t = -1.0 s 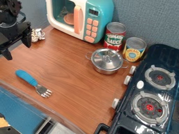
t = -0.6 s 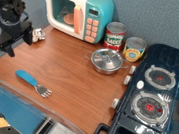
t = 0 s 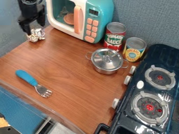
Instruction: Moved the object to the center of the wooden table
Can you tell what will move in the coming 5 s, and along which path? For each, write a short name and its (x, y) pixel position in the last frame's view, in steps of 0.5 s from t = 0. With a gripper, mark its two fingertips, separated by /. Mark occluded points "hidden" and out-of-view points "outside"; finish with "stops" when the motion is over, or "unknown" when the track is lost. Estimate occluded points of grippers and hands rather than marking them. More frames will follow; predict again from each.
leopard plush toy: (36, 35) (36, 35) (36, 35) (35, 35) (33, 40) (34, 37) (45, 40) (55, 58) (58, 86) stops
black robot gripper: (29, 35)/(43, 26) (31, 35)/(43, 27) (31, 38)/(41, 31) (32, 37)/(40, 32) (34, 39)/(38, 36) (36, 35)/(40, 32) (46, 38)/(51, 35) (56, 57)/(61, 53) (60, 84)/(65, 80) (57, 84)/(66, 78) (53, 79)/(69, 69)

